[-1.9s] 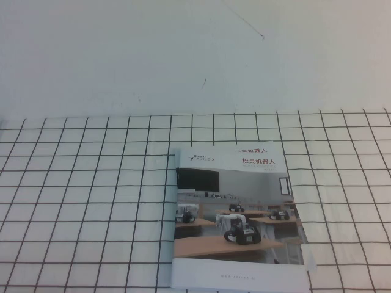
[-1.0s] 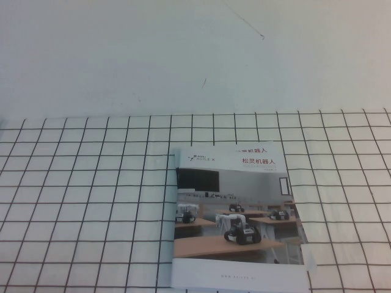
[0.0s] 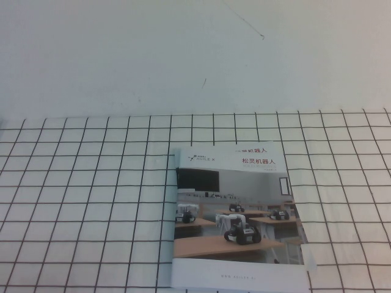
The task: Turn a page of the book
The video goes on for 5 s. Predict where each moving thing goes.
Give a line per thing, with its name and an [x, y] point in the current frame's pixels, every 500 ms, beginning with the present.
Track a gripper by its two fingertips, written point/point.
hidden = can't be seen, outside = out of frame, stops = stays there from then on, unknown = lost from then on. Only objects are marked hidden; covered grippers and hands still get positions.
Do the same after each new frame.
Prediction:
robot's left gripper: outside outside outside outside outside outside [16, 149]/[16, 149] [103, 181]/[103, 181] [168, 196]/[168, 196] [174, 207]/[174, 207] [177, 211]/[177, 211]
robot's right gripper: outside outside outside outside outside outside outside [329, 189]/[343, 191] [313, 197]/[329, 199] [301, 198]/[316, 201] [293, 207]/[306, 210]

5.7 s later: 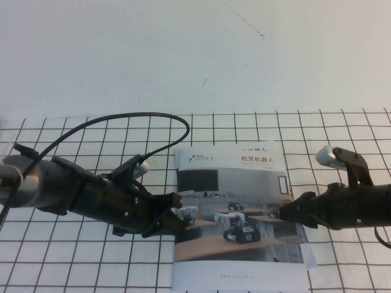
AgileX booklet with classroom cover: [236, 220] [235, 218] [235, 216] [234, 214] [212, 219] [190, 223] [190, 223] [190, 223] [193, 224] [196, 224] [199, 224]
robot's left gripper: [177, 212]/[177, 212] [177, 212]/[177, 212] [177, 212]/[177, 212] [177, 212]/[177, 212] [172, 196]/[172, 196] [153, 131]/[153, 131] [117, 190]/[117, 190] [121, 209]/[121, 209] [120, 205]/[120, 205] [115, 209]/[115, 209] [131, 217]/[131, 217]
robot's right gripper: [283, 214]/[296, 215] [279, 212]/[293, 213] [256, 199]/[263, 199] [252, 188]/[256, 187] [252, 188]/[256, 187] [252, 188]/[256, 188] [261, 195]/[272, 192] [263, 190]/[276, 185] [263, 191]/[277, 185] [263, 189]/[276, 184] [262, 187]/[276, 182]

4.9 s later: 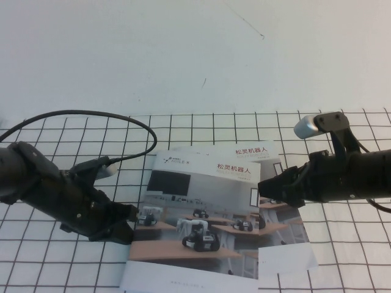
AgileX booklet with classroom cover: [198, 224] [204, 225] [204, 225] [204, 225] [205, 224] [206, 224] [205, 223] [205, 222] [205, 220] stops
robot's left gripper: [127, 216]/[127, 216] [126, 220]/[126, 220] [136, 209]/[136, 209] [139, 215]/[139, 215] [142, 217]/[142, 217] stops
robot's right gripper: [263, 189]/[276, 183] [267, 185]/[281, 181] [263, 200]/[281, 199] [259, 205]/[276, 205] [254, 216]/[271, 216] [250, 213]/[266, 214] [247, 215]/[261, 216] [230, 208]/[240, 209] [220, 181]/[226, 182] [213, 185]/[218, 185] [195, 166]/[199, 164]

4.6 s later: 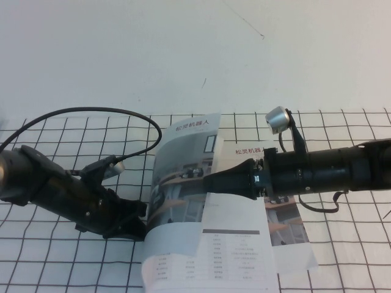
AgileX booklet with classroom cover: [206, 217] [206, 217] [207, 218] [206, 215] [206, 215] [206, 215] [206, 215] [206, 216] [206, 217] [199, 218] [197, 216]
robot's left gripper: [143, 218]/[143, 218] [143, 218]/[143, 218] [144, 218]/[144, 218] [144, 207]/[144, 207] [128, 94]/[128, 94] [186, 154]/[186, 154] [217, 252]/[217, 252] [250, 282]/[250, 282] [230, 265]/[230, 265] [184, 233]/[184, 233] [187, 234]/[187, 234]
robot's right gripper: [210, 183]/[215, 182] [190, 164]/[194, 161] [171, 193]/[178, 185] [180, 189]/[180, 189] [179, 190]/[179, 190] [181, 189]/[181, 189] [181, 188]/[181, 188] [180, 185]/[180, 185] [173, 175]/[173, 175] [173, 186]/[173, 185] [211, 157]/[211, 157]

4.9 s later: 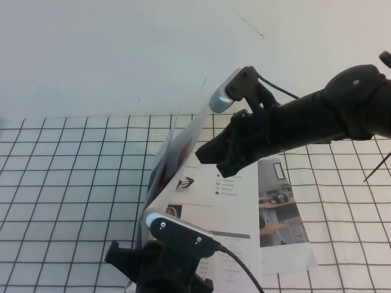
AgileX booklet with classroom cover: [197, 217] [197, 215] [177, 208] [157, 200] [154, 207] [153, 211] [153, 211] [153, 210] [153, 202] [155, 194] [159, 190]
AgileX booklet with classroom cover: [238, 210] [238, 210] [236, 214] [240, 220] stops
robot's left gripper: [187, 234]/[187, 234] [188, 234]/[188, 234] [177, 216]/[177, 216] [92, 186]/[92, 186] [84, 201]/[84, 201] [94, 217]/[94, 217] [94, 215]/[94, 215] [94, 213]/[94, 213] [95, 213]/[95, 213] [96, 211]/[96, 211] [146, 179]/[146, 179]
robot's right gripper: [203, 157]/[203, 157] [228, 223]/[228, 223] [225, 235]/[225, 234] [231, 241]/[231, 241] [219, 245]/[219, 245] outside outside outside [191, 292]/[191, 291] [224, 240]/[224, 240] [216, 218]/[216, 218]

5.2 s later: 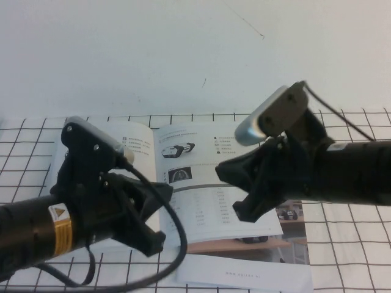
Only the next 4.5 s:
robot's left gripper: [177, 179]/[177, 179] [190, 263]/[190, 263] outside outside [158, 232]/[158, 233] outside [25, 164]/[25, 164] outside outside outside
robot's right gripper: [222, 171]/[223, 171] [319, 151]/[319, 151] [389, 227]/[389, 227] outside stops

